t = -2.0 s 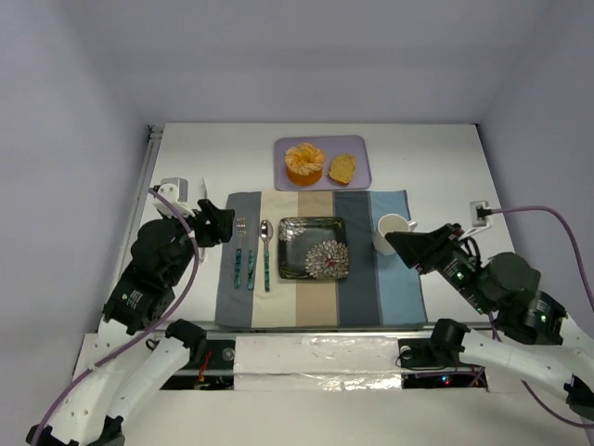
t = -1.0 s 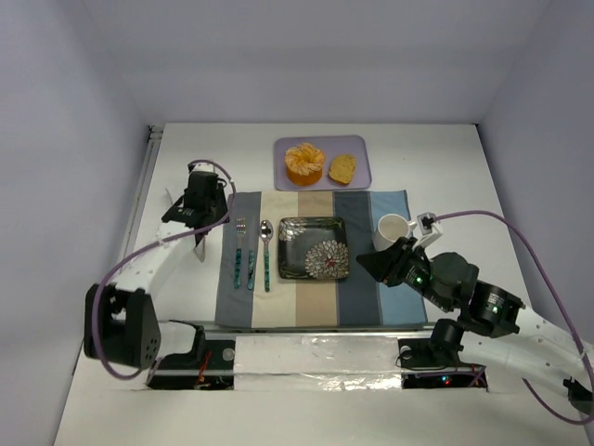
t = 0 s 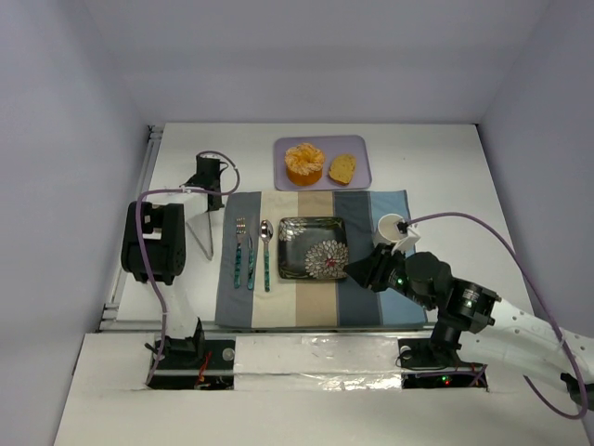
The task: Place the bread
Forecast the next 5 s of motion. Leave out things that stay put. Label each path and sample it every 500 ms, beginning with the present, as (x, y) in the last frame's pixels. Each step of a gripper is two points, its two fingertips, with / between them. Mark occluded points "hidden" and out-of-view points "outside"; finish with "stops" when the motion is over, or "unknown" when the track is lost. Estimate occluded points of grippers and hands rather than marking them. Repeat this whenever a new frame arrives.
metal tongs: (199, 215) (194, 193) (241, 187) (259, 206) (267, 217) (271, 220) (277, 216) (300, 196) (327, 191) (354, 183) (364, 179)
robot's left gripper: (207, 205)/(209, 205) (203, 178)/(206, 177) (252, 170)/(253, 170) (267, 195)/(268, 196) (272, 205)/(271, 206) (275, 206)/(274, 209) (277, 204)/(278, 215) (278, 211)/(285, 221) (263, 217)/(278, 224) (241, 227)/(258, 230) (239, 226)/(257, 231)
robot's right gripper: (344, 266)/(349, 266) (325, 268)/(339, 267) (274, 249)/(291, 244) (251, 251)/(265, 246) (253, 252)/(259, 247) (256, 252)/(260, 250) (271, 243)/(277, 242) (287, 226)/(293, 227) (319, 213)/(326, 215) (346, 202)/(354, 205) (357, 197)/(366, 200)

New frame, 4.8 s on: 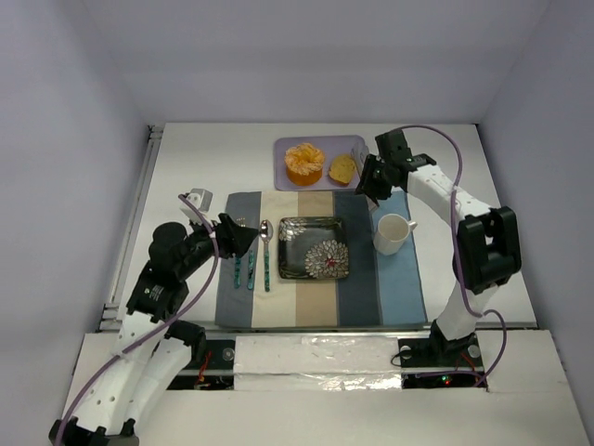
metal tongs: (365, 177) (362, 182) (365, 184) (354, 214) (326, 259) (322, 246) (327, 216) (333, 181) (329, 182) (337, 184) (350, 225)
yellow bread slice: (342, 169) (342, 169) (345, 164) (326, 190) (290, 234) stops
round orange bun: (304, 164) (304, 164) (304, 164) (304, 164) (304, 164) (304, 164) (304, 164) (304, 164) (303, 164) (306, 160) (312, 198)
robot's right gripper: (356, 193)/(364, 196) (355, 201)/(364, 204) (354, 204)/(358, 205) (351, 229)/(355, 230) (319, 282)/(322, 282) (315, 279)/(322, 280) (319, 231)/(327, 233) (324, 198)/(335, 201) (320, 200)/(331, 203) (327, 202)/(330, 203) (342, 252)/(344, 253)

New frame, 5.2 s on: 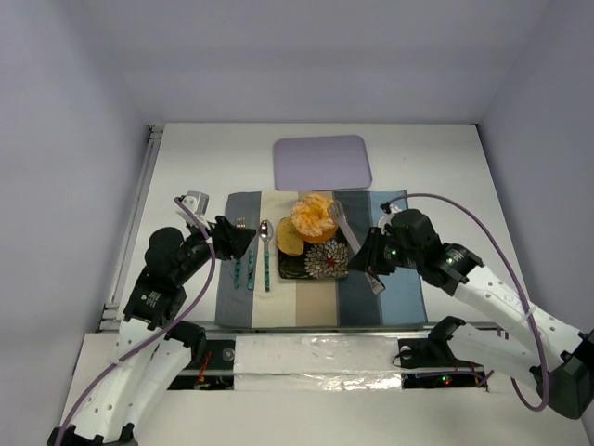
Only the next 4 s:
metal tongs: (355, 244) (361, 261) (366, 245) (410, 165) (443, 164) (442, 183) stops
round orange bun: (315, 217) (322, 232) stops
robot's right gripper: (347, 266)/(350, 266) (353, 286)/(356, 286) (354, 273)/(363, 275) (390, 181)/(396, 184) (430, 182)/(435, 185) (435, 201)/(445, 203) (429, 197)/(452, 204) (417, 155)/(417, 155) (382, 214)/(382, 214)

